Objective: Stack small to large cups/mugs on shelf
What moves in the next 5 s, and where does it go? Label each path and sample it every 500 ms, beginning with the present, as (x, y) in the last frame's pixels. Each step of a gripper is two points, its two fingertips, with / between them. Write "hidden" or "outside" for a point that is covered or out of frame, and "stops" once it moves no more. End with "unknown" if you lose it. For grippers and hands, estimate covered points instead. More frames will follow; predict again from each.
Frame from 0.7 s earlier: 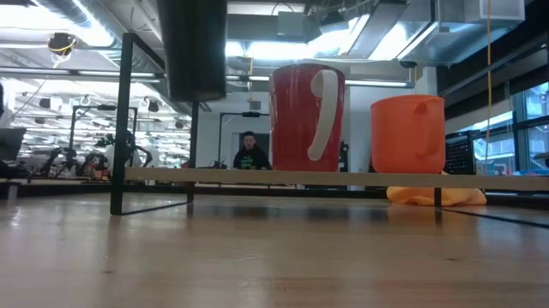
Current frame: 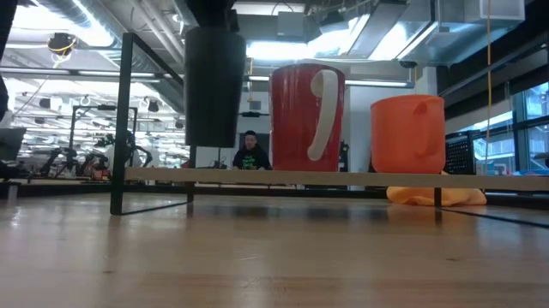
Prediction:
tall black cup: (214, 87) (215, 102) (217, 105) (217, 107) (216, 109) stops
left gripper: (217, 53)/(218, 58) (218, 68)/(219, 73) (217, 71)/(218, 76) (216, 70)/(219, 76) (214, 68)/(221, 76) (212, 67)/(223, 75) outside outside outside outside outside

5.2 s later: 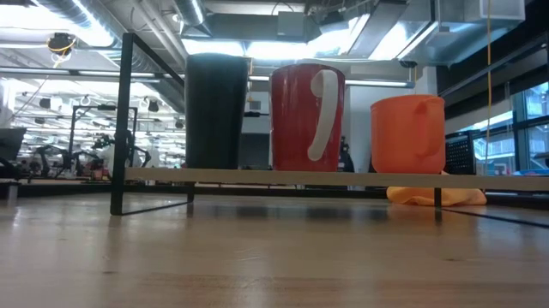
left gripper: outside outside outside outside (135, 36)/(132, 44) (137, 43)/(135, 51) (141, 54)/(139, 62) (145, 66)/(144, 74) stops
right gripper: outside outside outside (445, 1)/(437, 15) (443, 5)/(436, 19) (439, 19)/(432, 32) (434, 38)/(428, 50) (429, 56)/(424, 68) stops

